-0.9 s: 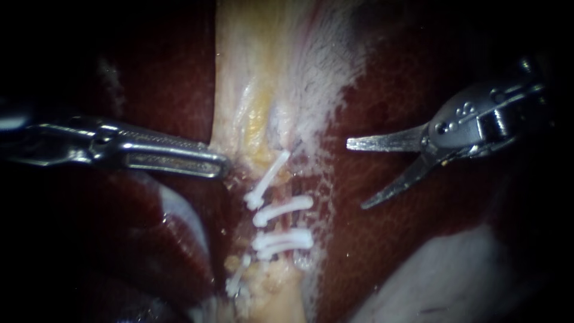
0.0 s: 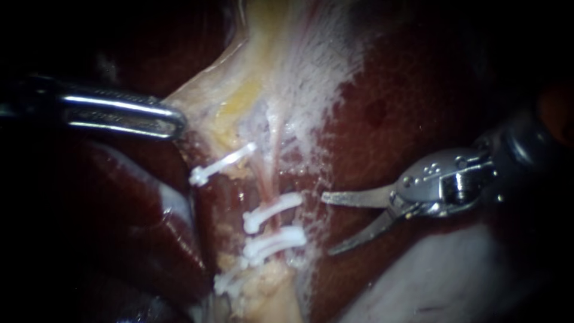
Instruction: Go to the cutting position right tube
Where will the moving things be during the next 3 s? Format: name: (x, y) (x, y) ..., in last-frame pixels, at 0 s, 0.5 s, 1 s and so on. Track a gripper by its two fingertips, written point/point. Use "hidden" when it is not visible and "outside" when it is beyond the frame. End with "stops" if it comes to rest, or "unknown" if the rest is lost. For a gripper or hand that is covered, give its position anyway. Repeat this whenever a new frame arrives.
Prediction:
left gripper: (186, 120)/(181, 132) (167, 113)/(163, 127) (169, 114)/(165, 127) (171, 115)/(168, 128) (174, 115)/(170, 129) stops
right gripper: (323, 196)/(329, 253) (308, 215)/(314, 264) (291, 214)/(291, 253) (274, 216)/(272, 240) (264, 220)/(254, 240) (258, 222)/(243, 240) (257, 223)/(242, 240)

